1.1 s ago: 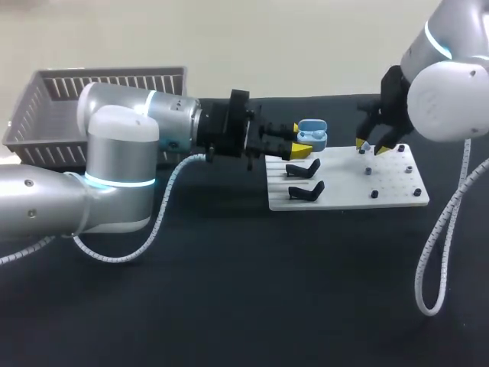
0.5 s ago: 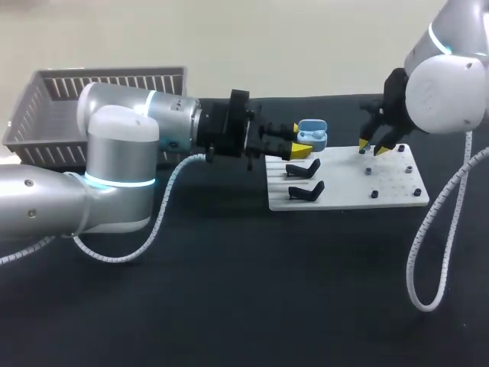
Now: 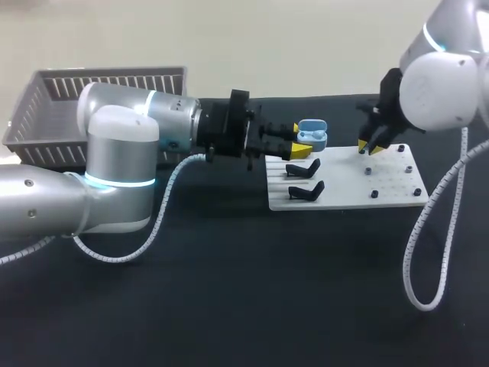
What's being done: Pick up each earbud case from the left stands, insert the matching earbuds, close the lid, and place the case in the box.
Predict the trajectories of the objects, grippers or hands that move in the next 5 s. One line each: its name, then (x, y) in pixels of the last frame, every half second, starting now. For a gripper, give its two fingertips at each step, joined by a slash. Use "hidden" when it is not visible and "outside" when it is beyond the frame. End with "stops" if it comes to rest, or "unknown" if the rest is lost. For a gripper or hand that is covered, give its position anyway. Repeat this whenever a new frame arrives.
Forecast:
light blue earbud: (366, 147) (370, 143) (377, 133) (371, 129) (351, 138) (344, 140) (319, 135) (312, 135) stops
robot's right gripper: (361, 151)/(369, 153) (365, 145)/(372, 148) (377, 133)/(385, 135) (367, 128)/(377, 129) (345, 137)/(355, 137) (337, 142)/(347, 141) (311, 134)/(320, 132) (307, 134)/(315, 132) (303, 131)/(311, 128) (304, 133)/(312, 130) (305, 135)/(313, 133)

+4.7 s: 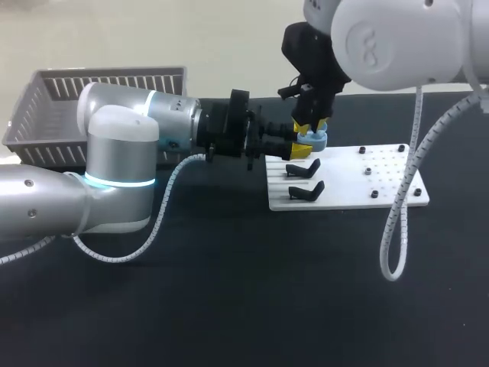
light blue earbud case: (312, 136) (313, 136) (313, 136) (313, 136) (313, 136) (313, 136) (313, 136) (313, 138) (313, 139) (311, 135) (296, 126)
robot's left gripper: (311, 137)/(310, 149) (311, 137)/(310, 149) (311, 137)/(310, 149) (311, 137)/(310, 149) (311, 137)/(310, 149) (311, 137)/(310, 149) (311, 137)/(310, 149) (311, 137)/(310, 149) (311, 137)/(310, 149) (311, 137)/(310, 149) (304, 124)/(304, 137)
robot's right gripper: (304, 133)/(312, 131) (305, 135)/(313, 132) (304, 137)/(312, 135) (293, 132)/(320, 123) (302, 103)/(350, 103) (316, 103)/(362, 113) (317, 117)/(362, 127) (320, 128)/(366, 138) (317, 113)/(365, 116) (333, 141)/(382, 133) (346, 140)/(394, 135)

